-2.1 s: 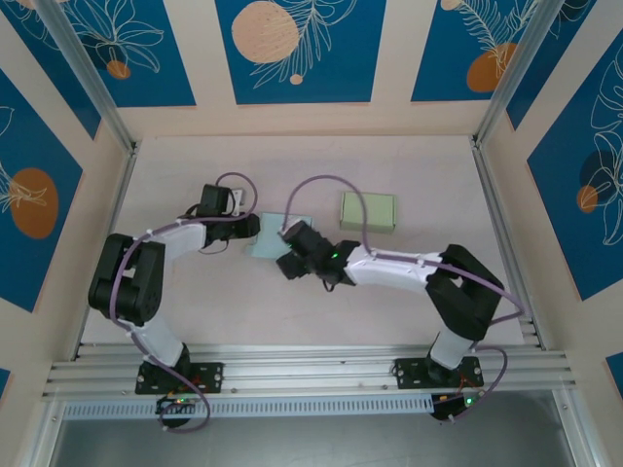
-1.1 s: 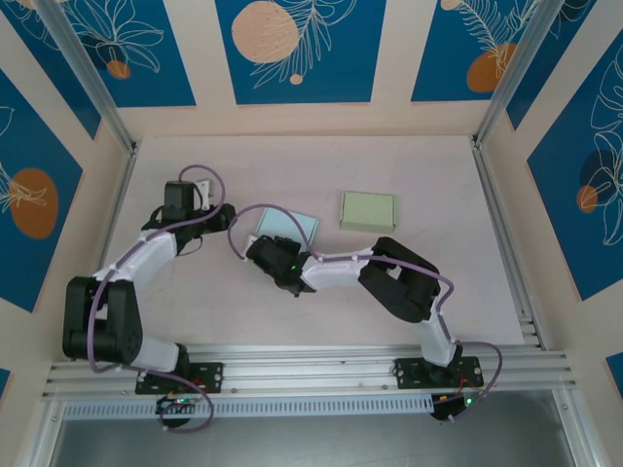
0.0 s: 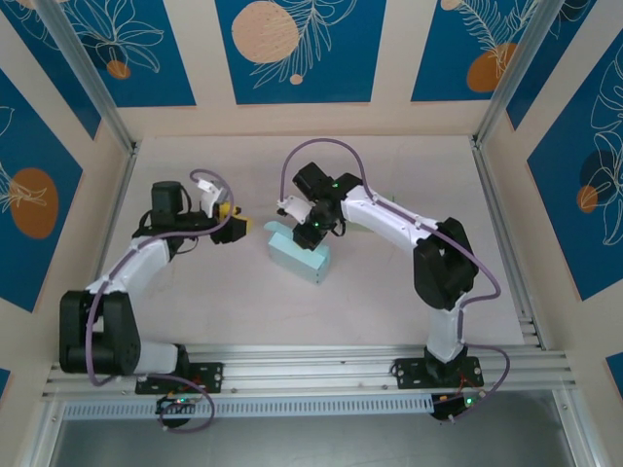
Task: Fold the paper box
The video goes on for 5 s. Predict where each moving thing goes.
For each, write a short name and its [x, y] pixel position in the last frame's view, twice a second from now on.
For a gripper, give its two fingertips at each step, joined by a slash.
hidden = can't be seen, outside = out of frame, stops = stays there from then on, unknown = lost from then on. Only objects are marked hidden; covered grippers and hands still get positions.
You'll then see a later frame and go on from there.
light blue paper box: [299, 255] [291, 254] [291, 253] [291, 251] [292, 248] [291, 247] [291, 245] [293, 240] stops
robot's left gripper: [240, 210]/[251, 221] [260, 214]/[265, 228] [267, 225]/[269, 229] [266, 227]/[266, 229] [265, 228]/[266, 229] [264, 226]/[265, 228] [262, 226]/[263, 227] [263, 227]/[263, 228] [261, 226]/[261, 226] stops
robot's right gripper: [300, 243]/[301, 242] [292, 242]/[293, 241] [291, 242]/[294, 239] [294, 230]/[306, 220] [330, 221]/[342, 218] [322, 233]/[333, 231] [320, 230]/[324, 229] [322, 223]/[323, 223] [318, 222]/[319, 222] stops

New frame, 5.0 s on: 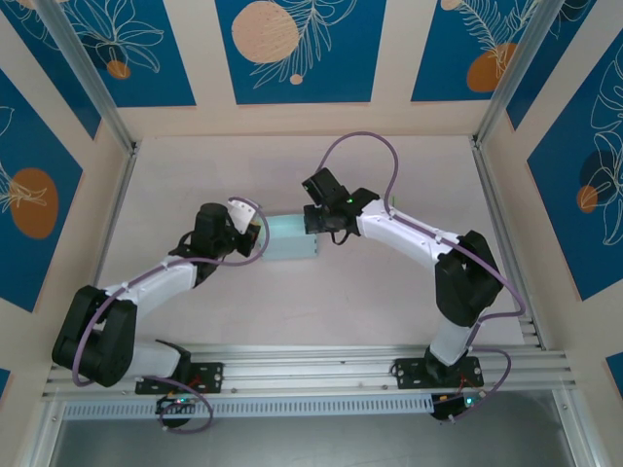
light blue paper box: [289, 237] [289, 242] [286, 246] [282, 249] [280, 251] [280, 248] [282, 234] stops
robot's left gripper: [259, 225]/[259, 225] [256, 226]/[259, 228] [247, 210]/[262, 217] [238, 229]/[248, 233] [241, 234]/[248, 237] [249, 234]/[249, 234] [254, 220]/[254, 221] stops
robot's right gripper: [314, 220]/[315, 220] [313, 221]/[313, 221] [308, 229]/[308, 229] [306, 229]/[307, 229] [307, 229]/[307, 229] [308, 228]/[309, 227] [311, 218]/[312, 218] stops

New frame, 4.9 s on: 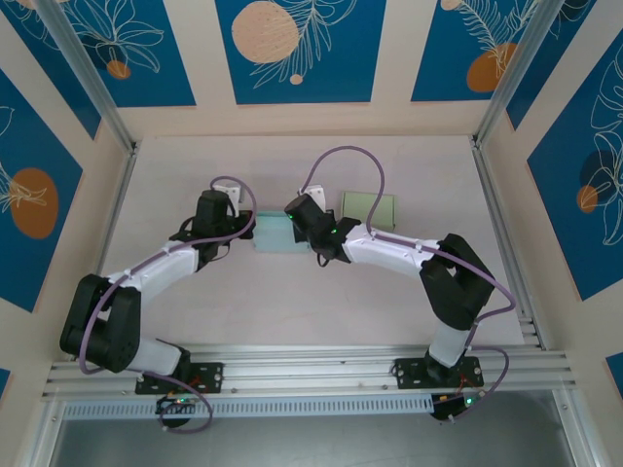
robot's left gripper: [252, 218]/[253, 218] [250, 224]/[251, 224] [253, 218]/[253, 218] [257, 209]/[257, 209] [251, 223]/[256, 224] [224, 220]/[256, 222] [235, 223]/[261, 218] [244, 224]/[260, 219] stops
robot's right gripper: [309, 218]/[310, 218] [307, 225]/[307, 225] [309, 219]/[310, 219] [311, 209]/[312, 209] [309, 218]/[310, 218] [305, 219]/[306, 219] [305, 220]/[305, 220] [302, 224]/[310, 222] [296, 225]/[313, 221] [306, 216]/[322, 219] [302, 219]/[310, 221]

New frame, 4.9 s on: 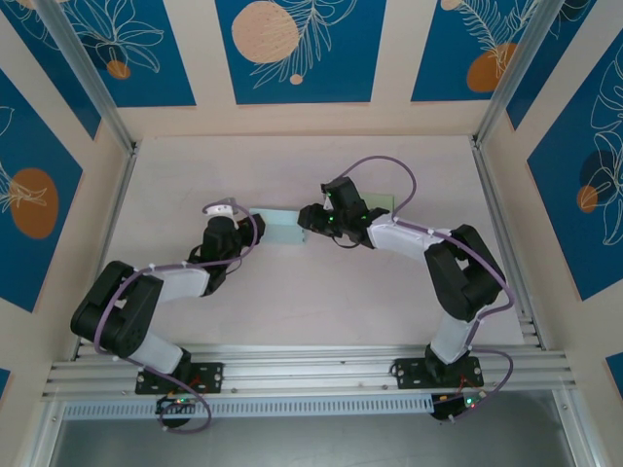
light blue paper box: [277, 227] [277, 228] [277, 228] [277, 242] [280, 246] [289, 238] stops
robot's left gripper: [247, 222]/[258, 218] [234, 227]/[251, 220] [238, 246]/[249, 242] [226, 250]/[238, 245] [245, 259]/[259, 252] [259, 230]/[271, 223] [197, 222]/[231, 217] [179, 241]/[214, 242] [193, 229]/[226, 235] [188, 218]/[221, 222] [189, 219]/[221, 223]
robot's right gripper: [301, 219]/[311, 222] [303, 218]/[310, 220] [303, 221]/[309, 222] [313, 256]/[322, 258] [312, 240]/[325, 241] [328, 225]/[346, 227] [385, 219]/[421, 224] [405, 227]/[440, 229] [389, 226]/[422, 223] [393, 215]/[424, 213] [392, 216]/[423, 214]

